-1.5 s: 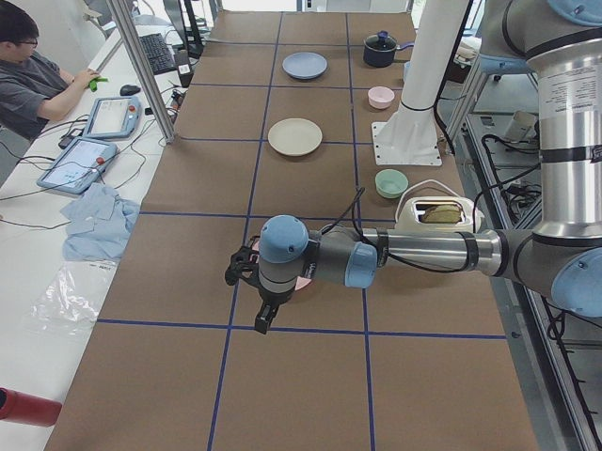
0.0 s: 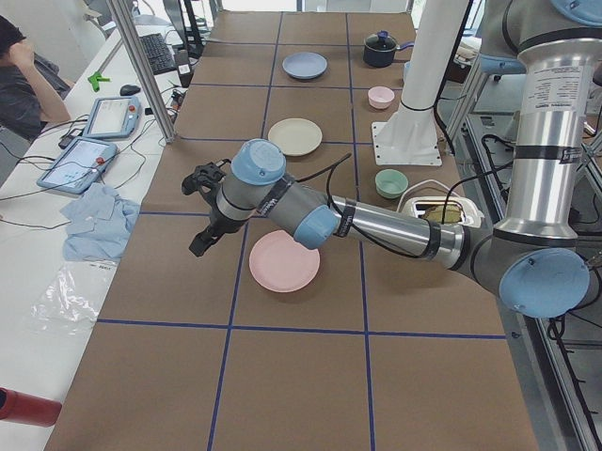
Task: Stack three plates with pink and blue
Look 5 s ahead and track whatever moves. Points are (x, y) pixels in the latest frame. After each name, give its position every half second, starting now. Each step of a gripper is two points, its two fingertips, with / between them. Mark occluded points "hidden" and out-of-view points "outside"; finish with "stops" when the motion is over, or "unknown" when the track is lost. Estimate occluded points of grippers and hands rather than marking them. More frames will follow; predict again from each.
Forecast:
pink plate: (284, 260) (284, 260) (284, 260) (284, 260) (283, 256) (277, 228) (270, 199) (281, 164) (292, 129) stops
robot's left gripper: (200, 252)/(227, 230) (225, 255)/(245, 231) (252, 289)/(264, 263) (268, 298)/(277, 276) (273, 291)/(277, 280) (275, 275)/(275, 274) (262, 228)/(262, 227) (267, 168)/(267, 167) (291, 144)/(291, 143) (293, 145)/(293, 144) (292, 149)/(292, 149)

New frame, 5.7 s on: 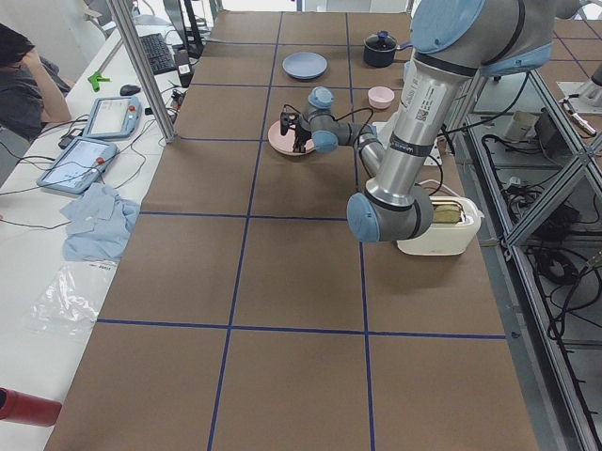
blue plate: (305, 65) (305, 65) (305, 65) (305, 65) (305, 65) (305, 66) (305, 67) (306, 67) (300, 81) (293, 97) (287, 112)
robot's left gripper: (295, 151)/(295, 149) (295, 151)/(296, 138) (283, 145)/(290, 128) (251, 169)/(269, 154) (241, 186)/(262, 173) stops
robot's right gripper: (292, 2)/outside (292, 2)/outside (297, 16)/(296, 10) (309, 35)/(309, 28) (311, 47)/(311, 40) (308, 54)/(309, 49) (307, 56)/(307, 54) (306, 55)/(306, 54) (292, 53)/(292, 53) (278, 72)/(278, 72) (288, 99)/(288, 99)

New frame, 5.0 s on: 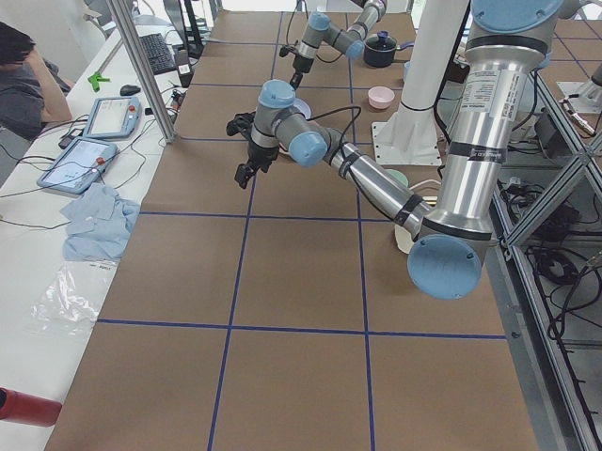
blue plate: (287, 112) (295, 124) (295, 128) stops
robot's left gripper: (243, 187)/(263, 172) (243, 187)/(263, 173) (243, 187)/(263, 173) (243, 187)/(263, 173) (244, 192)/(264, 177) (244, 208)/(262, 192) (240, 239)/(257, 217) (249, 296)/(260, 265) (267, 321)/(275, 288) (272, 317)/(280, 285) (273, 319)/(281, 286)
robot's right gripper: (287, 98)/(288, 98) (296, 108)/(296, 108) (298, 111)/(298, 110) (290, 108)/(294, 101) (270, 76)/(274, 66) (264, 30)/(262, 20) (284, 9)/(281, 0) (302, 10)/(301, 1) (308, 10)/(306, 2) stops

